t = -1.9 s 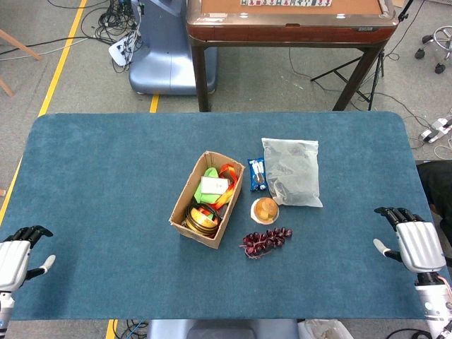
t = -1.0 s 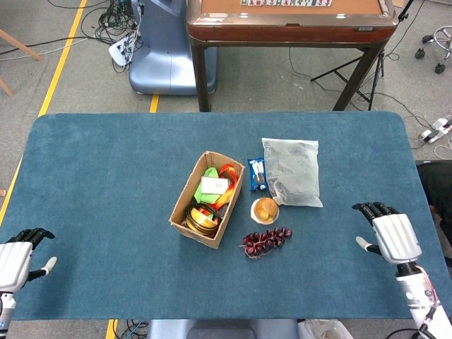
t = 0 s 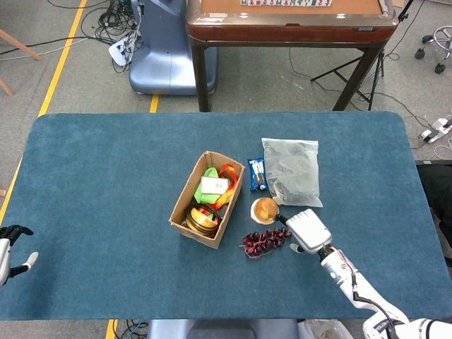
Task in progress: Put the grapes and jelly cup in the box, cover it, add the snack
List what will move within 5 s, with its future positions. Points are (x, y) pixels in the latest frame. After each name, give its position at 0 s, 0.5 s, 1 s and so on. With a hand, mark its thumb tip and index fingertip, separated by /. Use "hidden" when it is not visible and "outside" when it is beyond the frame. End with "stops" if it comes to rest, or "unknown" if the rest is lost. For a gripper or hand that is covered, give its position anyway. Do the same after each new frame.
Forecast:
bunch of dark red grapes: (266, 242) (266, 242) (266, 241) (265, 237) (265, 227) (253, 210) (235, 194) (220, 189) (220, 192) (221, 191) (223, 191)
left robot hand: (37, 253)/(33, 234) (29, 252)/(23, 234) (25, 252)/(19, 235) (25, 253)/(19, 235) (26, 253)/(21, 236) (27, 254)/(22, 236) (28, 254)/(23, 236) (29, 254)/(24, 237) stops
right robot hand: (291, 246)/(276, 218) (278, 248)/(266, 225) (274, 248)/(264, 228) (272, 243)/(266, 227) (271, 235)/(264, 219) (259, 221)/(253, 205) (243, 204)/(235, 188) (231, 196)/(220, 178) (242, 197)/(218, 156) (289, 200)/(279, 174) (308, 208)/(296, 181)

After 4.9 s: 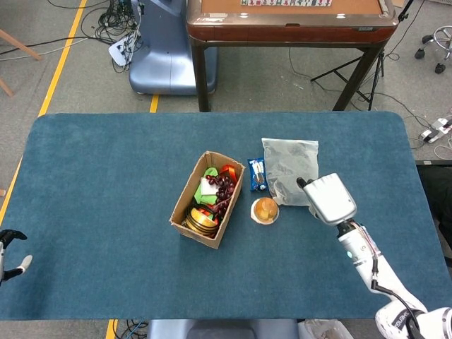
orange jelly cup: (265, 210) (265, 210) (265, 210) (265, 210) (265, 210) (265, 211) (266, 212) (259, 218) (254, 226) (251, 222) (239, 208)
right robot hand: (309, 208)/(298, 181) (304, 211)/(290, 182) (290, 215)/(275, 187) (277, 218)/(262, 191) (274, 219)/(257, 193) (272, 220)/(255, 194) (273, 220)/(256, 195) (267, 226)/(249, 201) (263, 233)/(245, 209) (261, 230)/(244, 206) (249, 217)/(233, 191)

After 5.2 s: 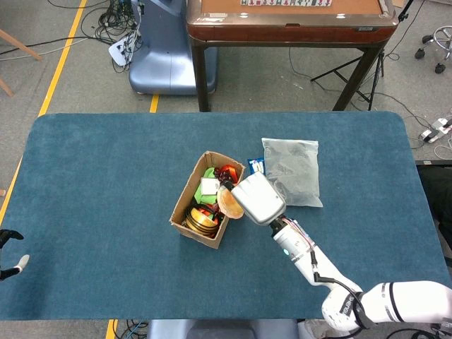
orange jelly cup: (232, 201) (215, 190) (206, 201) stops
translucent white plastic bag: (292, 172) (292, 172) (292, 172) (292, 172) (292, 172) (292, 172) (292, 172) (298, 173) (309, 161) (297, 142) (239, 172)
right robot hand: (242, 210)/(225, 184) (225, 200)/(206, 174) (256, 197)/(231, 158) (309, 205)/(287, 156) (320, 210)/(304, 167) (312, 212)/(299, 172) (300, 208)/(288, 170) (298, 202)/(289, 171) (307, 191)/(298, 162) (297, 183)/(285, 149) (249, 211)/(230, 182)

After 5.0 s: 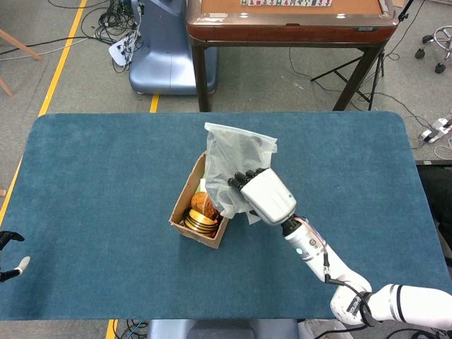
translucent white plastic bag: (239, 172) (208, 201) (194, 219) (190, 216) (192, 204) (201, 198) stops
right robot hand: (249, 211)/(230, 182) (229, 236)/(204, 211) (219, 255)/(191, 236) (216, 255)/(189, 239) (213, 247)/(189, 227) (217, 239)/(185, 212) (233, 229)/(194, 200) (264, 207)/(232, 174) (304, 175)/(290, 146) (311, 177)/(297, 149) (295, 180)/(280, 155)

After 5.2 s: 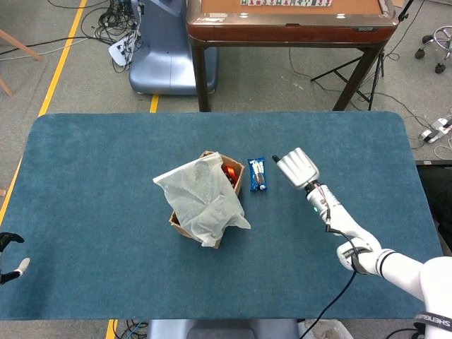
blue cookie snack pack: (258, 174) (258, 174) (258, 174) (258, 175) (260, 180) (259, 182) (259, 182) (262, 183) (267, 178) (276, 166) (263, 160)
left robot hand: (29, 258)/(24, 241) (25, 260)/(20, 242) (23, 260)/(17, 243) (22, 261)/(16, 244) (22, 261)/(17, 244) (23, 261)/(17, 244) (22, 261)/(16, 245) (21, 262)/(15, 245) (22, 262)/(16, 246) (25, 262)/(20, 246) (27, 262)/(22, 246)
right robot hand: (288, 182)/(274, 157) (268, 182)/(257, 162) (260, 186)/(248, 167) (260, 185)/(251, 169) (260, 183)/(255, 169) (260, 183)/(253, 170) (259, 183)/(254, 169) (263, 183)/(258, 171) (268, 179)/(263, 167) (279, 169)/(272, 152) (268, 164)/(261, 145)

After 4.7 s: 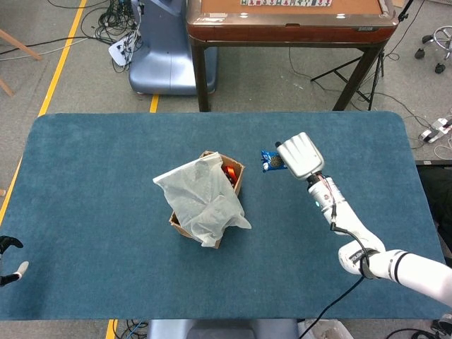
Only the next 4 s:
blue cookie snack pack: (280, 160) (252, 161) (221, 164) (222, 167) stops
left robot hand: (28, 262)/(23, 246) (27, 261)/(21, 246) (25, 261)/(20, 246) (25, 261)/(20, 246) (26, 262)/(20, 246) (27, 262)/(22, 246) (32, 263)/(28, 246) (37, 263)/(34, 246) (40, 264)/(37, 247)
right robot hand: (284, 164)/(278, 145) (257, 164)/(249, 145) (227, 168)/(220, 149) (230, 171)/(222, 152) (228, 172)/(213, 145) (242, 169)/(226, 137) (299, 179)/(290, 148) (356, 213)/(353, 182) (386, 234)/(390, 208)

